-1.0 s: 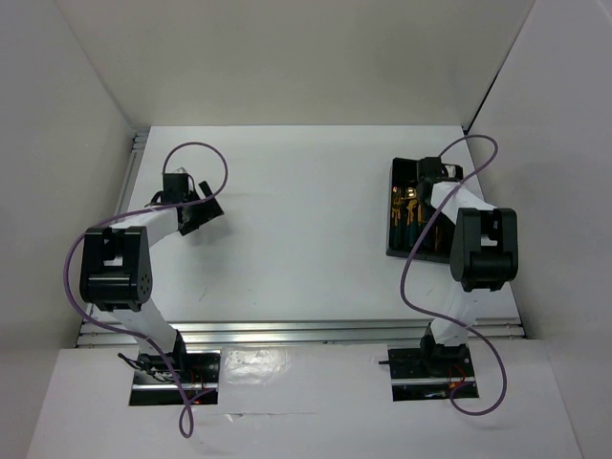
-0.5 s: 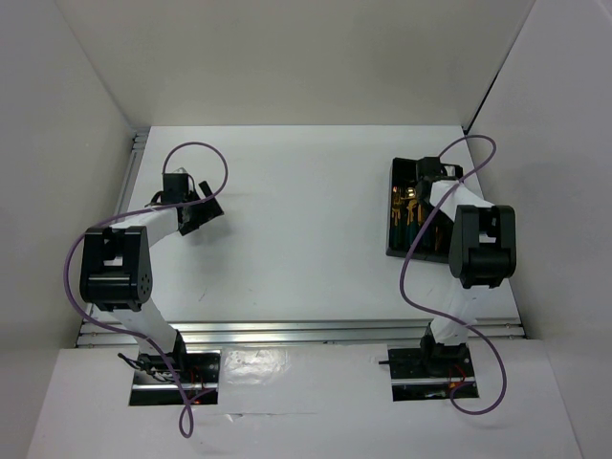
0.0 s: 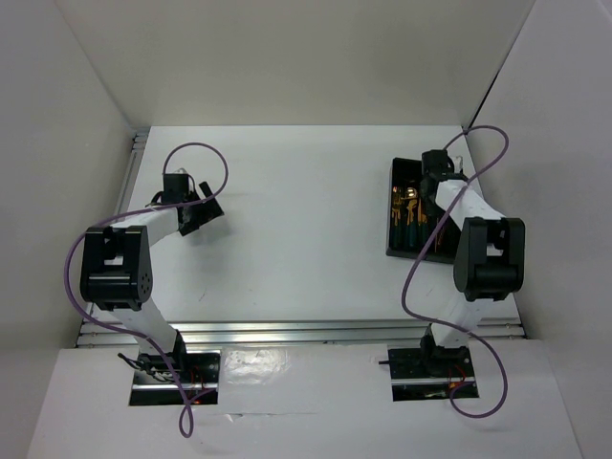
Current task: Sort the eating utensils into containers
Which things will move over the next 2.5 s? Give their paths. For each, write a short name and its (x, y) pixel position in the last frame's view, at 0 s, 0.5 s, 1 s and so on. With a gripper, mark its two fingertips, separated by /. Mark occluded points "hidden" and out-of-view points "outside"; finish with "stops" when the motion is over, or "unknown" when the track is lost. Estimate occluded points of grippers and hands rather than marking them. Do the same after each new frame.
robot's left gripper: (198, 226)/(222, 213) (198, 227)/(222, 213) (198, 227)/(222, 213) (198, 228)/(222, 214) (199, 227)/(222, 214) (209, 218)/(233, 209)
robot's right gripper: (448, 217)/(448, 217) (439, 210)/(439, 210) (437, 223)/(437, 223) (438, 224)/(442, 224) (430, 212)/(447, 214) (422, 170)/(456, 176)

